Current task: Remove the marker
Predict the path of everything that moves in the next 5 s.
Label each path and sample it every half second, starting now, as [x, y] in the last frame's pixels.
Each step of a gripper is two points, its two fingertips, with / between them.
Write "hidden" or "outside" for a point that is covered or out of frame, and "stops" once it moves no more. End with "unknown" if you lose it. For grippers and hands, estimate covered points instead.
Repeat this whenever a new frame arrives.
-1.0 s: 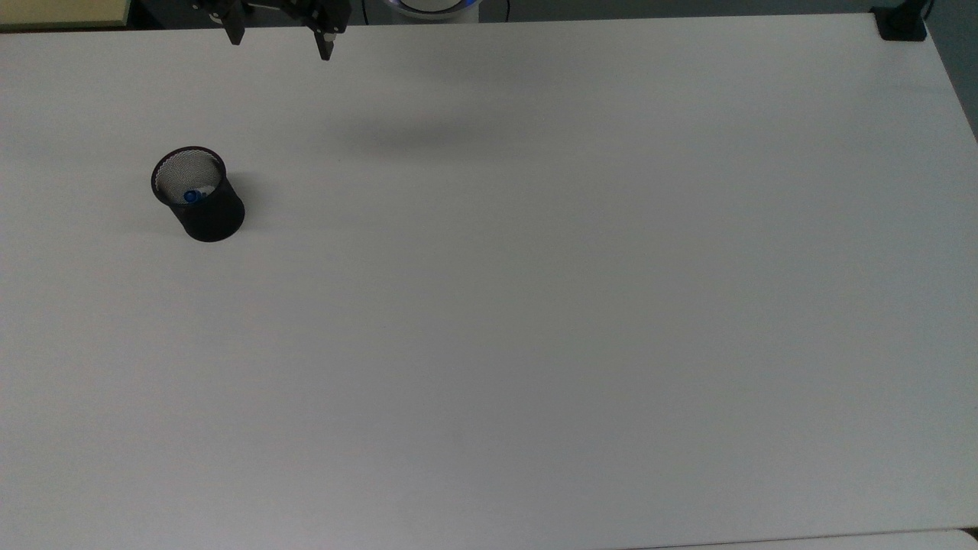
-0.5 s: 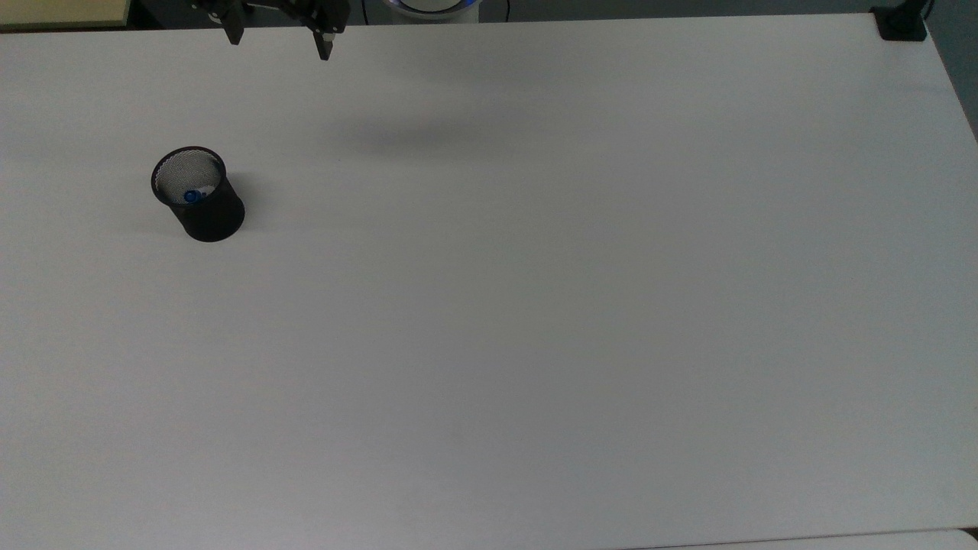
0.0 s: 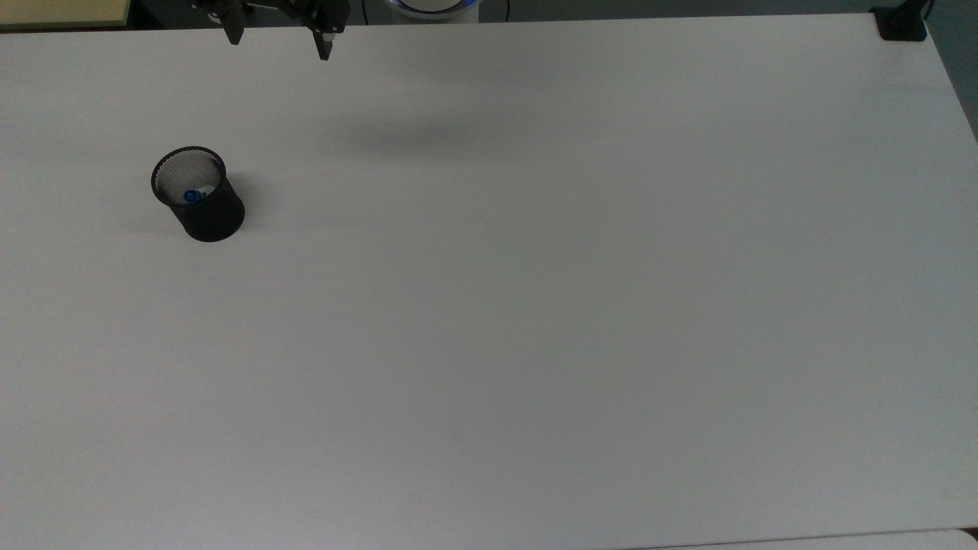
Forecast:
blue and white marker: [211, 200] [211, 200] [211, 200] [211, 200] [211, 200] [211, 201] [205, 196] [192, 148] [225, 141] [312, 228] [330, 271]
gripper: [242, 43]/[323, 57] [242, 44]/[323, 57] [246, 69]/[326, 82] [179, 154]/[253, 172] [153, 192]/[222, 201] [174, 201]/[204, 203] [183, 205]/[198, 206] [132, 142]/[150, 144] [274, 108]/[291, 108] [365, 188]/[381, 187] [365, 198]/[380, 197]

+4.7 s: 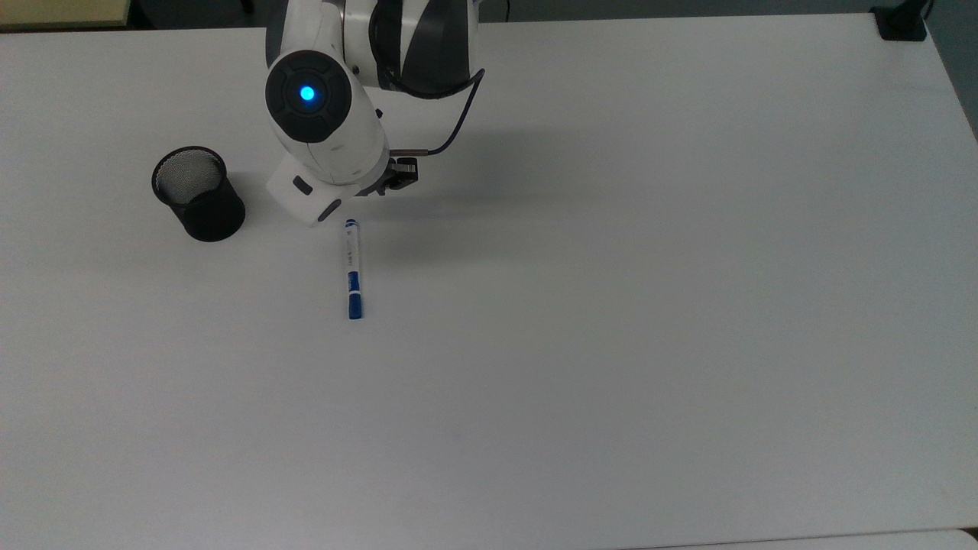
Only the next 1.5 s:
blue and white marker: [353, 269] [310, 273] [274, 276] [298, 275]
gripper: [366, 197]/[381, 196] [364, 197]/[379, 197] [322, 144]/[379, 143] [290, 49]/[374, 55]

